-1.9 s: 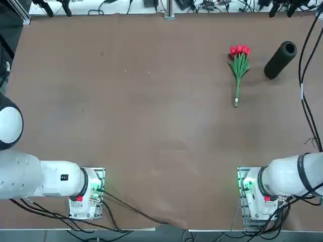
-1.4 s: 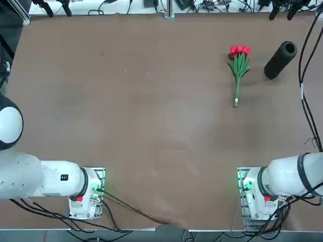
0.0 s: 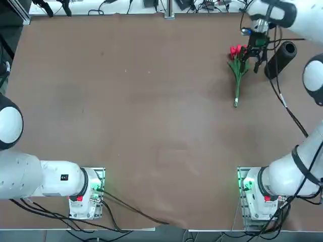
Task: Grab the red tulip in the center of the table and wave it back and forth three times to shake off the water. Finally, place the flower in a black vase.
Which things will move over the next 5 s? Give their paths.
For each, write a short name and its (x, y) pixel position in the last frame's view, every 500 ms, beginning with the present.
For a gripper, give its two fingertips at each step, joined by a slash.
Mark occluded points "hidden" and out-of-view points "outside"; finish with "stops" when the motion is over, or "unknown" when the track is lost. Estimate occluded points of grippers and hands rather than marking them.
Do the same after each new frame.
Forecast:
right gripper: (242, 71)/(255, 73) (231, 77)/(243, 81) (232, 80)/(244, 84) (233, 79)/(245, 83) (233, 80)/(244, 84) (233, 82)/(244, 86) (233, 82)/(244, 87) (233, 81)/(245, 86) (234, 82)/(246, 86) (235, 83)/(246, 86) (237, 84)/(243, 86)

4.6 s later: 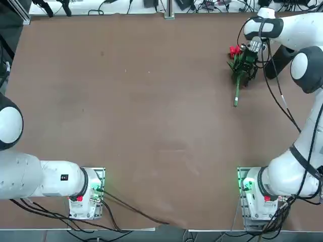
red tulip bouquet: (238, 70) (239, 70) (241, 67) (250, 38) (263, 11) (281, 4) (292, 7) (287, 7) (243, 8) (254, 9) (297, 8)
right gripper: (235, 83)/(246, 86) (238, 85)/(242, 86) (238, 81)/(242, 83) (244, 54)/(248, 55) (255, 24)/(259, 26) outside outside outside outside outside outside

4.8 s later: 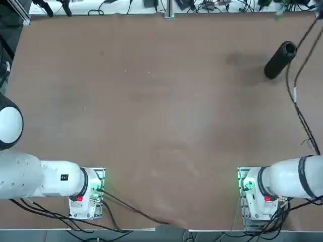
red tulip bouquet: (282, 9) (295, 8) (258, 8) (260, 8) (295, 7) (284, 8) (254, 9) (250, 10) (290, 5) (303, 7) (310, 9)

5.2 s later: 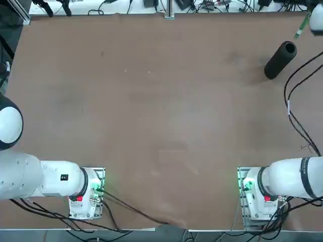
red tulip bouquet: (311, 10) (313, 11) (311, 12) (307, 18) (302, 20) (299, 25) (298, 39) stops
right gripper: (309, 8)/(315, 9) (306, 17)/(311, 18) (299, 27)/(304, 28) (292, 37)/(297, 39) (293, 36)/(301, 38) (300, 30)/(310, 34) (307, 26)/(319, 30) (291, 30)/(309, 37) (268, 26)/(286, 25) (260, 16)/(278, 12) (261, 17)/(280, 13)

